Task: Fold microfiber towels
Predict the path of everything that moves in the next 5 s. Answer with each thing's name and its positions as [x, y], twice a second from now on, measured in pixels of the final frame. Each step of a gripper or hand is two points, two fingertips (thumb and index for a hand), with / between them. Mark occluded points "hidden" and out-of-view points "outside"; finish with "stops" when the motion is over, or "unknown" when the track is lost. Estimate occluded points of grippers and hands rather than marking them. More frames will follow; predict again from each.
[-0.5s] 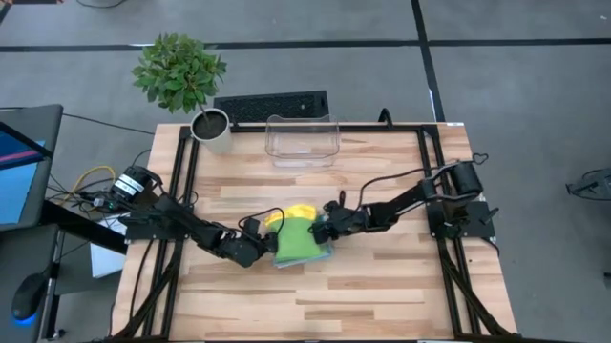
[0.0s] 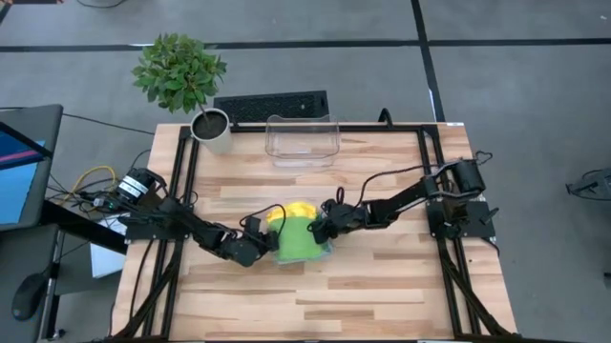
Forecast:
green microfiber towel: [297, 238] [297, 198] [298, 158] [299, 133] [300, 131] [302, 130] [305, 128] [308, 131] stops
yellow microfiber towel: [294, 224] [294, 184] [295, 143] [296, 119] [299, 119] [302, 119] [303, 131] [304, 136] stops
blue microfiber towel: [300, 243] [299, 202] [299, 161] [299, 137] stops
robot's left gripper: [285, 235]/[287, 235] [292, 204]/[294, 203] [285, 150]/[287, 149] [288, 133]/[292, 132] [287, 133]/[294, 132] [285, 134]/[295, 130] [277, 132]/[289, 129] [268, 130]/[281, 129] [278, 120]/[290, 122] [292, 128]/[302, 133] [288, 132]/[296, 136]
robot's right gripper: [307, 235]/[309, 234] [306, 203]/[308, 203] [299, 155]/[302, 154] [303, 134]/[306, 134] [307, 131]/[315, 132] [309, 130]/[321, 128] [320, 130]/[333, 125] [320, 127]/[334, 122] [329, 125]/[343, 117] [330, 124]/[344, 116] [346, 124]/[359, 114]

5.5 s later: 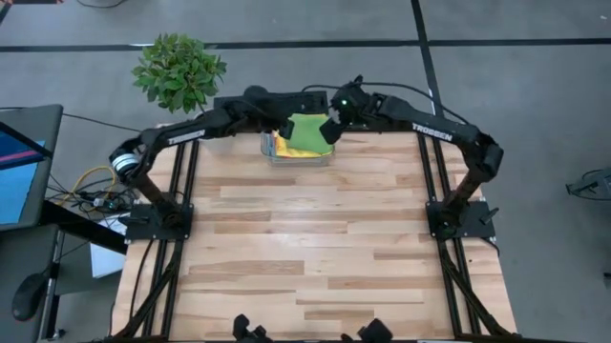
human hand: outside outside outside outside outside outside outside [0, 341]/[10, 328] [0, 312]/[17, 294] [0, 300]/[6, 280] [0, 298]/[17, 284]
robot's left gripper: [287, 122]/[294, 125] [266, 145]/[269, 151] [231, 156]/[233, 163] [236, 176]/[237, 182] stops
robot's right gripper: [329, 122]/[342, 111] [327, 130]/[339, 116] [379, 151]/[385, 137] [373, 177]/[378, 165] stops

